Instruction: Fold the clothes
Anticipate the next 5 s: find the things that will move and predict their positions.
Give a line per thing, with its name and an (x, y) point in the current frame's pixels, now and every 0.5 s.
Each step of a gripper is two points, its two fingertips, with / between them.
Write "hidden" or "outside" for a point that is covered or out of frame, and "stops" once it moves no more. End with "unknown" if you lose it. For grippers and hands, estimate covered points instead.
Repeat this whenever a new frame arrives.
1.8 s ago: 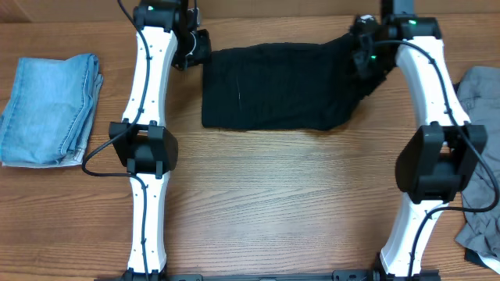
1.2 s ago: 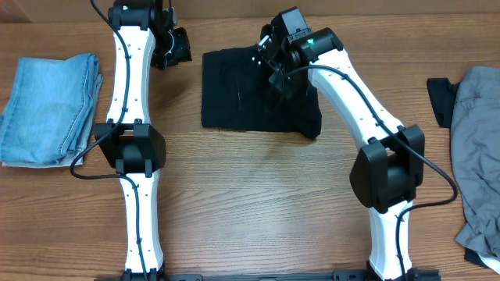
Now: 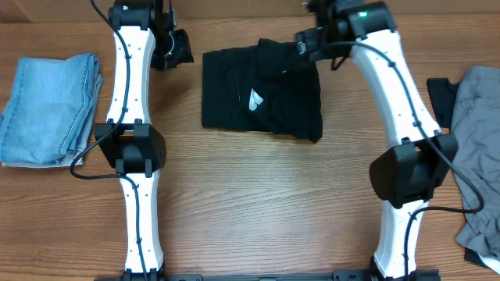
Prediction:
robot's left gripper: (177, 65)/(193, 60) (177, 67)/(193, 62) (177, 67)/(193, 62) (176, 66)/(193, 61) (176, 66)/(193, 61) (175, 66)/(195, 60) (174, 66)/(197, 60) (174, 67)/(197, 61) (188, 94)/(216, 81) (219, 97)/(231, 91) (215, 96)/(216, 96)
robot's right gripper: (301, 55)/(332, 48) (288, 60)/(314, 66) (285, 63)/(314, 70) (289, 66)/(317, 75) (259, 53)/(287, 59) (251, 76)/(277, 62) (249, 81)/(275, 66) (235, 85)/(260, 71) (268, 67)/(299, 55) (276, 82)/(292, 76) (270, 98)/(281, 92)

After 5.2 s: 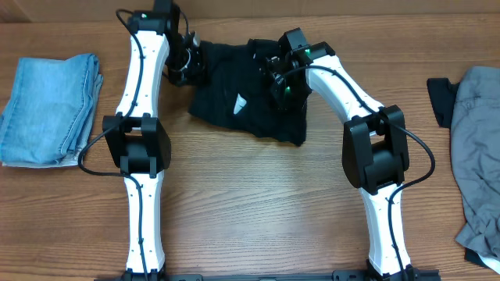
black shorts: (252, 88) (240, 85) (247, 85) (255, 86) (263, 88) (272, 92) (277, 94) (276, 94) (274, 93) (271, 92) (256, 94)
robot's left gripper: (208, 83)/(209, 83) (205, 73)/(205, 73) (233, 75)/(233, 75) (235, 74)/(235, 74) (242, 78)/(242, 78) (268, 90)/(269, 90) (281, 105)/(290, 109) (291, 101)/(315, 114) (242, 59)/(264, 63) (213, 50)/(213, 50) (280, 71)/(280, 71)
robot's right gripper: (271, 110)/(281, 104) (262, 116)/(271, 109) (265, 113)/(270, 109) (313, 78)/(315, 78) (295, 65)/(295, 65) (293, 69)/(293, 69) (294, 69)/(294, 69) (294, 69)/(295, 69) (291, 71)/(293, 70) (302, 55)/(302, 55) (339, 62)/(339, 62)

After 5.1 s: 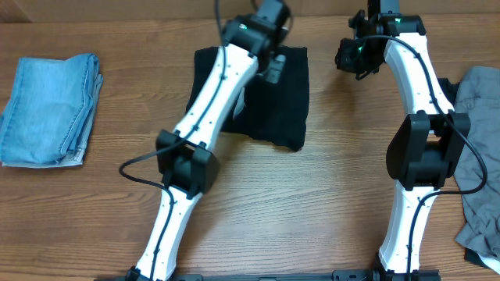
black shorts: (252, 94) (251, 93) (251, 93) (251, 94) (251, 94) (252, 93) (261, 91) (282, 92) (284, 93) stops
robot's left gripper: (261, 75)/(261, 75) (216, 70)/(216, 70) (207, 75)/(207, 75) (209, 83)/(209, 83) (209, 84)/(209, 84) (209, 84)/(209, 84) (206, 84)/(206, 84) (200, 84)/(200, 84) stops
robot's right gripper: (338, 68)/(338, 68) (286, 78)/(301, 76) (249, 75)/(270, 75) (240, 77)/(262, 76) (249, 83)/(263, 82) (258, 84)/(258, 84) (331, 62)/(331, 62) (384, 77)/(414, 84) (326, 60)/(348, 69) (285, 68)/(307, 64) (286, 69)/(304, 65)

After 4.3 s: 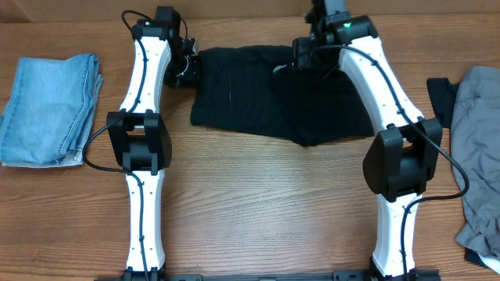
robot's right gripper: (293, 63)/(315, 62) (276, 73)/(295, 67) (315, 68)/(334, 69) (315, 81)/(331, 80) (317, 84)/(329, 80) (349, 102)/(349, 102) (379, 109)/(379, 109) (396, 113)/(397, 113) (383, 80)/(406, 84) (347, 50)/(363, 66) (349, 58)/(353, 61)

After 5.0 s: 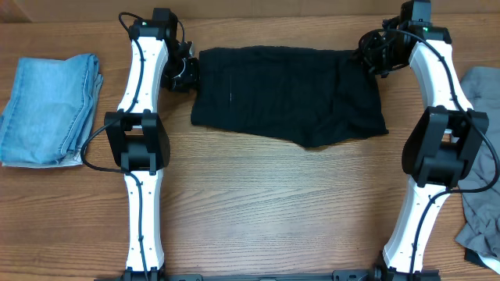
robot's left gripper: (190, 91)/(201, 89) (188, 92)/(199, 91) (184, 59)/(195, 58) (226, 65)/(235, 65) (228, 66)/(240, 66) (231, 65)/(236, 65) (232, 65)/(233, 65) (230, 75)/(231, 75) (225, 77)/(225, 77) (209, 55)/(225, 53) (205, 73)/(229, 72)
robot's right gripper: (349, 58)/(353, 61) (359, 48)/(359, 48) (364, 49)/(398, 55) (351, 65)/(351, 65) (388, 64)/(388, 64) (378, 62)/(381, 62) (346, 102)/(346, 102) (363, 125)/(366, 125) (407, 129)/(410, 130) (399, 118)/(417, 127) (366, 107)/(389, 122)

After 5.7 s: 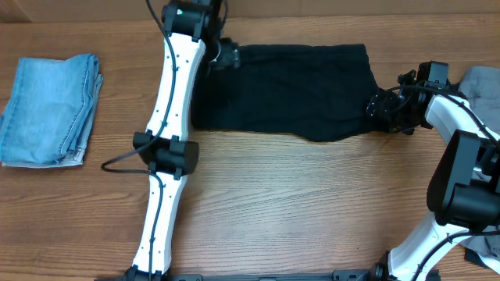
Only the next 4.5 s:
black shorts: (290, 91) (290, 91) (290, 91) (290, 91) (289, 91) (268, 91) (256, 90) (259, 88) (262, 86) (267, 84)
robot's left gripper: (208, 73)/(236, 68) (173, 102)/(214, 98) (186, 109)/(215, 96) (195, 110)/(223, 97) (202, 108)/(218, 102) (189, 93)/(189, 93) (162, 76)/(163, 76) (171, 62)/(172, 62) (225, 63)/(225, 63) (246, 66)/(246, 66)
robot's right gripper: (362, 109)/(389, 122) (362, 109)/(389, 122) (361, 105)/(390, 113) (355, 100)/(386, 103) (340, 103)/(370, 102) (343, 88)/(374, 87) (320, 84)/(321, 84) (315, 91)/(315, 91) (319, 88)/(319, 88) (333, 87)/(333, 87)

